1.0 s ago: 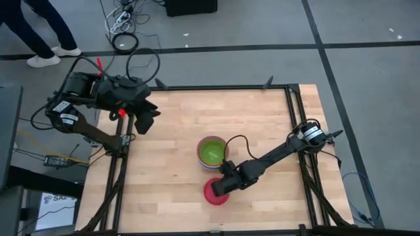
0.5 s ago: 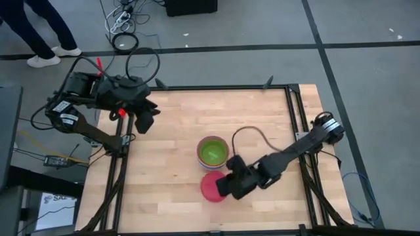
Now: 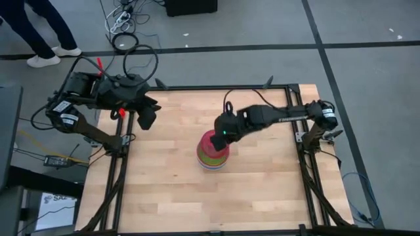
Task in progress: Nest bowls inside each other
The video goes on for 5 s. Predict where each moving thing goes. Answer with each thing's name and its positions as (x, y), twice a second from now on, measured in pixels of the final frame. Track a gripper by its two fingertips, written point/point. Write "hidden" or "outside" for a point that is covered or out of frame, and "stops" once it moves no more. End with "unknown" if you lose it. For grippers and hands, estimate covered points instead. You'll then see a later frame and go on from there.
robot's left gripper: (157, 102)/(160, 107) (157, 99)/(161, 104) (165, 99)/(169, 103) (166, 101)/(169, 105) (159, 100)/(163, 104) (142, 68)/(139, 75) (84, 57)/(81, 65) (74, 74)/(70, 81) (115, 100)/(112, 106) (138, 115)/(136, 120) (157, 126)/(155, 130)
robot's right gripper: (224, 140)/(224, 140) (229, 137)/(229, 137) (224, 140)/(226, 139) (221, 141)/(225, 137) (224, 129)/(226, 124) (277, 99)/(274, 91) (328, 81)/(325, 73) (348, 78)/(345, 71) (316, 100)/(314, 94) (292, 113)/(291, 109) (271, 127)/(270, 123)

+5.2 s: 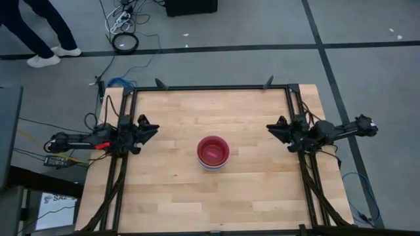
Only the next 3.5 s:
robot's right gripper: (269, 129)/(268, 126) (263, 131)/(262, 129) (262, 137)/(261, 133) (262, 140)/(261, 136) stops

